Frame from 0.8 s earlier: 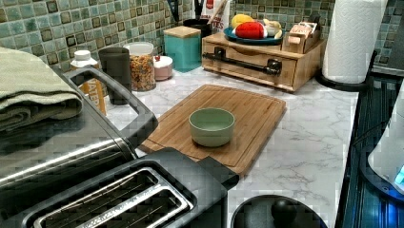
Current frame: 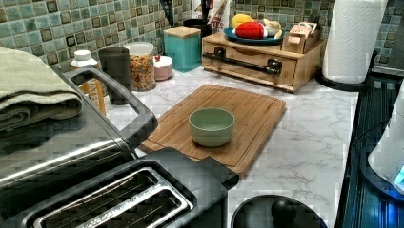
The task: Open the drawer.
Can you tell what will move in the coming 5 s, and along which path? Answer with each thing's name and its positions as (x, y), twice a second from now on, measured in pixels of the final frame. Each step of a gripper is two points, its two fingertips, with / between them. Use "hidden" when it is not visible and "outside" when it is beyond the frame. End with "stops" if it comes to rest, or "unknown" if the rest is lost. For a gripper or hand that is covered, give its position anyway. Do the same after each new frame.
black robot gripper: (171, 24)/(205, 18) (181, 36)/(208, 28) (192, 42)/(214, 32) (205, 39)/(224, 28) (216, 47)/(234, 34) (224, 54)/(240, 39) (225, 58)/(240, 45) (222, 64)/(237, 52) (221, 70)/(236, 58) (224, 78)/(240, 66) (226, 83)/(242, 71)

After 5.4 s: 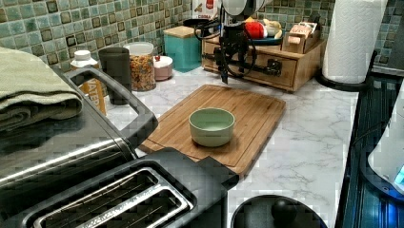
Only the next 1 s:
wooden drawer with black handle: (258, 59) (253, 63) (240, 70)
black robot gripper: (226, 83)/(242, 71) (218, 88)/(235, 75) (203, 97)/(221, 83)

